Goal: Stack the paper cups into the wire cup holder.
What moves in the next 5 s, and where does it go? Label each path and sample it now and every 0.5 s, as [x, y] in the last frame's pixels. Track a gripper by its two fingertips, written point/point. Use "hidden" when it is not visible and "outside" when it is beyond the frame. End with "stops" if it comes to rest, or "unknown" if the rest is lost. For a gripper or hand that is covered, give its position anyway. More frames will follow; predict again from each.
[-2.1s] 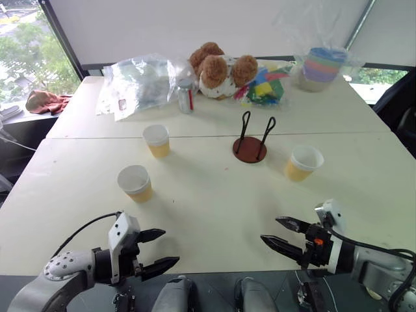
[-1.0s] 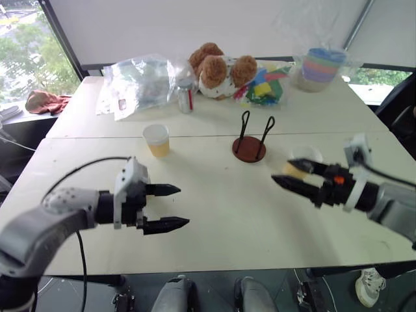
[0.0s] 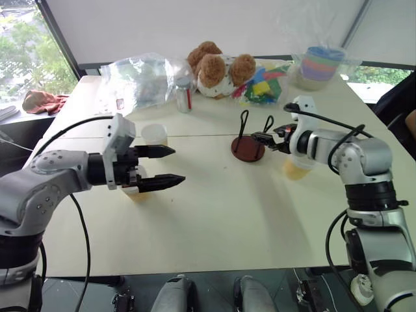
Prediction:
wire cup holder with wooden base: [252, 140] [242, 137] [229, 152] [223, 164] stops
yellow and white paper cup: [303, 163] [300, 162] [298, 161] [298, 161] [298, 161] [290, 152] [270, 129] [249, 115] [232, 139] [224, 157] [224, 157]
left gripper: [176, 151]/[186, 178] [174, 151]/[184, 177] [171, 156]/[179, 182] [173, 159]/[179, 187] [181, 158]/[184, 188] [184, 156]/[187, 188] [177, 155]/[182, 186] [171, 154]/[177, 184] [167, 156]/[174, 184] [156, 153]/[161, 183] [132, 159]/[132, 193]
right gripper: [272, 130]/[251, 135] [252, 129]/[248, 131] [238, 146]/[234, 148] [254, 154]/[247, 163] [290, 148]/[278, 168] [296, 139]/[284, 161] [276, 123]/[267, 140] [255, 115]/[248, 127] [234, 130]/[232, 144] [227, 138]/[231, 156] [230, 154]/[232, 172]

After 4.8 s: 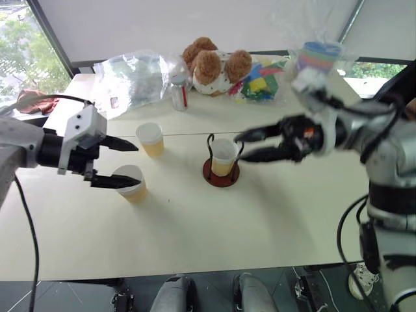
wire cup holder with wooden base: [223, 163] [223, 163] [223, 163] [224, 163] [231, 163] stops
yellow and white paper cup: [224, 157] [224, 157] [224, 157] [226, 157] [232, 157] stops
yellow and white paper cup: [130, 183] [130, 183] [130, 183] [134, 179] [204, 125] [233, 124] [235, 148] [232, 152] stops
yellow and white paper cup: [151, 140] [151, 140] [151, 140] [153, 139] [160, 137] [162, 136] [162, 136] [158, 136] [157, 136] [157, 136] [162, 131]
left gripper: [139, 150]/[141, 182] [120, 174]/[118, 209] [132, 181]/[128, 206] [136, 184]/[136, 191] [203, 131]/[204, 135] [231, 125]/[232, 134] [245, 123]/[233, 150] [188, 100]/[185, 131] [160, 111]/[162, 139] [160, 125]/[162, 150] [166, 138]/[167, 141]
right gripper: [234, 138]/[238, 158] [225, 178]/[224, 194] [229, 180]/[227, 195] [237, 180]/[233, 194] [282, 155]/[274, 168] [296, 154]/[285, 167] [298, 155]/[285, 167] [255, 153]/[246, 170] [239, 161]/[231, 176] [240, 165]/[232, 179] [248, 163]/[237, 177]

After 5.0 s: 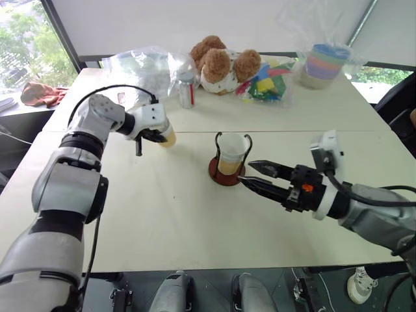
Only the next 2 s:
yellow and white paper cup: [162, 131] [214, 114] [231, 123] [237, 147] [228, 149]
left gripper: [166, 138]/[167, 141] [212, 121]/[214, 127] [227, 127]/[229, 137] [247, 122]/[233, 148] [179, 109]/[191, 129]
right gripper: [248, 163]/[237, 177] [280, 164]/[268, 177] [295, 164]/[281, 176] [295, 162]/[281, 174] [307, 150]/[293, 155]

